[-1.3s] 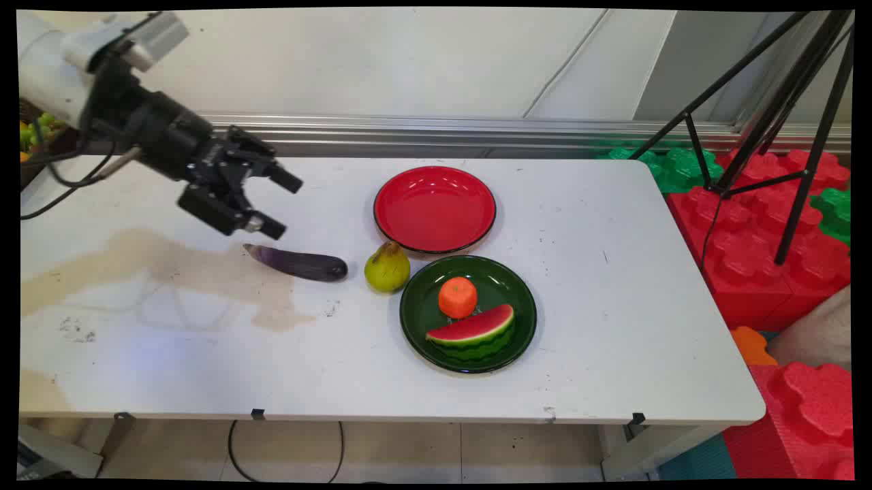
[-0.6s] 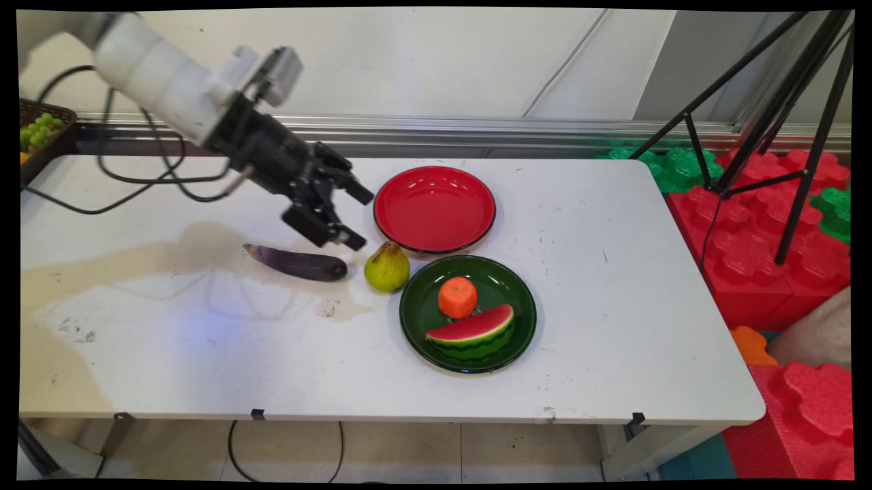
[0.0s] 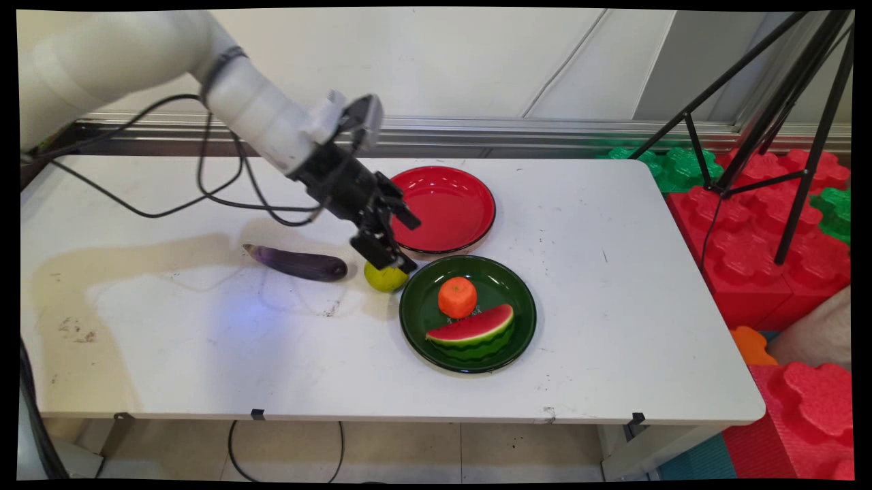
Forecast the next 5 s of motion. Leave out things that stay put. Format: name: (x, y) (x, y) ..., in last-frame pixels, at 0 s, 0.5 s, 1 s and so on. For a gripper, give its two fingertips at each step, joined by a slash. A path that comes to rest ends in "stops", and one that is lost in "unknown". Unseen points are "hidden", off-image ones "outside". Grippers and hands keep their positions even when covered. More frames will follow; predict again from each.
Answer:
orange fruit: (458, 297) (458, 297) (458, 297) (458, 296) (459, 296) (459, 294) (460, 285) (460, 262) (449, 240) (423, 223) (388, 211)
black robot gripper: (413, 270)/(417, 226) (432, 289)/(435, 247) (446, 302)/(447, 263) (451, 305)/(452, 269) (456, 308)/(457, 276) (459, 308)/(459, 278) (461, 299)/(460, 269) (463, 276)/(462, 246) (453, 253)/(453, 225) (426, 237)/(429, 209) (389, 226)/(394, 199)

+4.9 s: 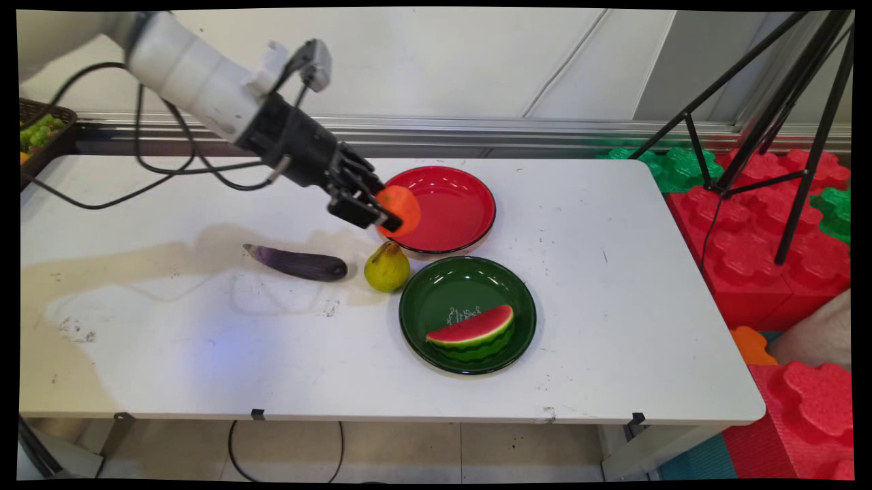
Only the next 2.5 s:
orange fruit: (396, 211) (364, 211) (331, 210) (300, 210) (310, 220) (315, 226)
black robot gripper: (398, 226)/(403, 199) (365, 225)/(370, 199) (333, 223)/(336, 199) (303, 222)/(306, 199) (313, 232)/(315, 210) (319, 237)/(320, 215)

